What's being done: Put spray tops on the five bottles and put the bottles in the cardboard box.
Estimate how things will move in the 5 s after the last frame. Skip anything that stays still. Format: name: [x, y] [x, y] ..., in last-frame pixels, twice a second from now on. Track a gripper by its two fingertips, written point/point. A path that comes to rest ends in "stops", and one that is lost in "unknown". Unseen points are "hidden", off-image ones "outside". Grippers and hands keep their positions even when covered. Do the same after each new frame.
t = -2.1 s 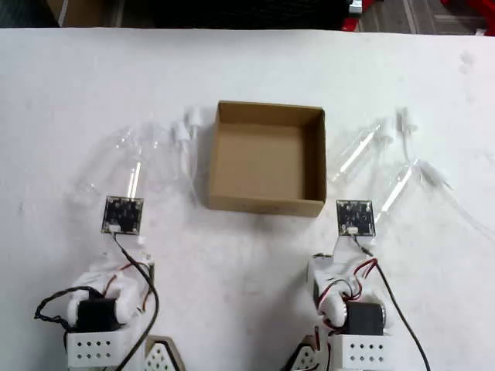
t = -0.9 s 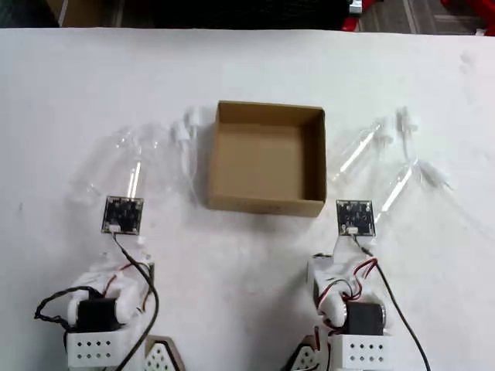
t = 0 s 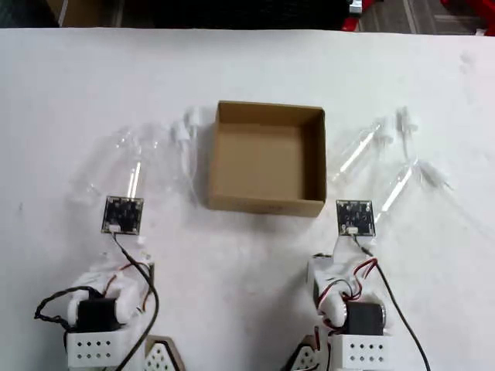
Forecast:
left gripper: [124, 255]/[130, 255] [124, 255]/[130, 255] [124, 255]/[130, 255] [124, 255]/[130, 255] [124, 255]/[130, 255] [124, 255]/[130, 255] [124, 255]/[130, 255] [123, 254]/[129, 254] [96, 230]/[102, 230] [60, 209]/[66, 209] [33, 209]/[40, 209]

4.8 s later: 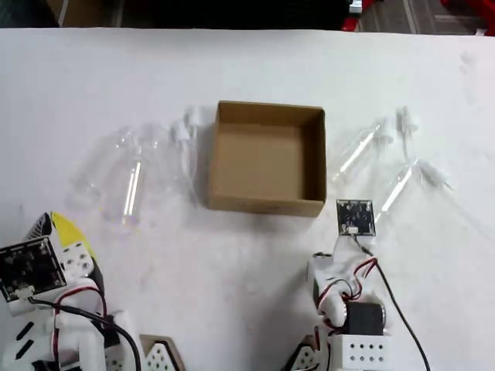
left gripper: [46, 213]/[53, 212] [13, 204]/[20, 204] [44, 210]/[51, 212] [75, 216]/[82, 220] [81, 216]/[94, 226] [87, 216]/[106, 231] [105, 150]/[125, 167] [121, 113]/[141, 130] [128, 110]/[150, 125] [123, 120]/[145, 135] [121, 127]/[141, 140]

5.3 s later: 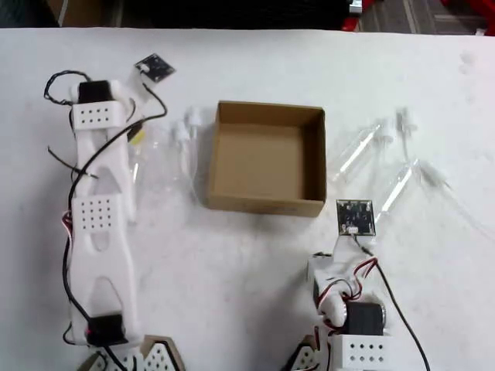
clear plastic bottle: [103, 166] [104, 153] [120, 157] [144, 188] [171, 169] [213, 125] [239, 106] [239, 116] [232, 118] [232, 119] [235, 123]
left gripper: [124, 128]/[141, 139] [121, 104]/[138, 114] [143, 103]/[159, 113] [165, 142]/[184, 152] [176, 114]/[197, 121] [208, 80]/[228, 85] [238, 69]/[256, 74] [243, 84]/[258, 89] [233, 86]/[249, 89] [232, 82]/[253, 85] [229, 73]/[262, 78]

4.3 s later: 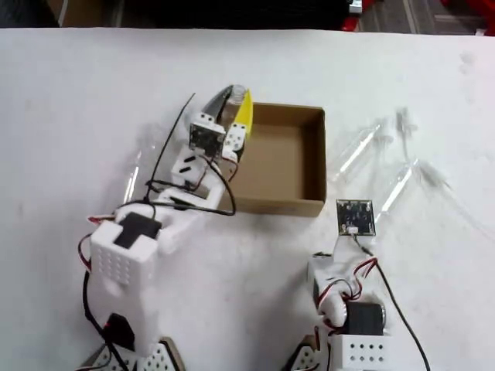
clear plastic bottle: [231, 117] [234, 121] [236, 125] [237, 126] [237, 126] [239, 122] [244, 116] [250, 117] stops
left gripper: [233, 85]/[249, 88] [230, 77]/[259, 81] [228, 68]/[268, 74] [224, 92]/[265, 97] [226, 105]/[266, 109] [228, 105]/[256, 108] [234, 105]/[248, 108] [239, 111]/[249, 112] [215, 126]/[224, 127] [186, 145]/[197, 147] [207, 155]/[227, 159]

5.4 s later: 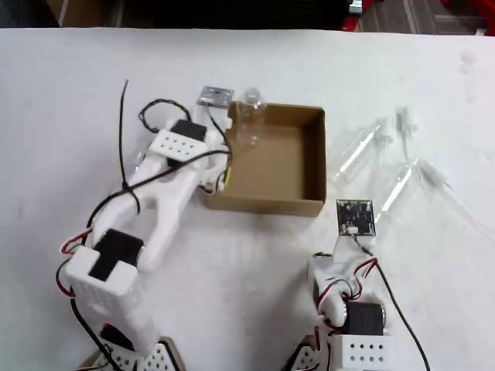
clear plastic bottle: [250, 117] [243, 123] [236, 128] [232, 130] stops
clear plastic bottle: [127, 187] [127, 187] [127, 187] [127, 187] [127, 187] [127, 187] [127, 187] [127, 187] [126, 186] [124, 186] [142, 174]
open cardboard box: [268, 158] [264, 162] [260, 165] [254, 169] stops
left gripper: [217, 175]/[227, 178] [218, 184]/[228, 188] [219, 193]/[228, 198] [205, 192]/[214, 197] [192, 172]/[213, 182] [155, 152]/[178, 158] [126, 138]/[150, 143] [125, 148]/[148, 156] [125, 150]/[146, 160] [125, 150]/[142, 159] [138, 127]/[155, 131]

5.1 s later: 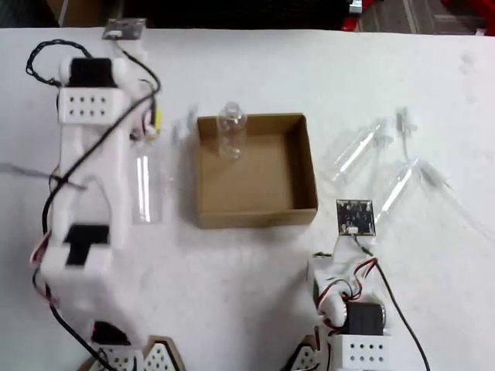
clear plastic bottle: [146, 172] [175, 174] [227, 158] [262, 136] [260, 147] [258, 152] [252, 152] [256, 153] [263, 159] stops
left gripper: [142, 121]/[159, 124] [160, 122]/[180, 124] [208, 117]/[229, 122] [254, 100]/[272, 109] [257, 115]/[274, 123] [255, 121]/[272, 128] [249, 118]/[266, 125] [250, 117]/[270, 125] [218, 113]/[242, 118] [143, 120]/[171, 122] [116, 121]/[143, 122]

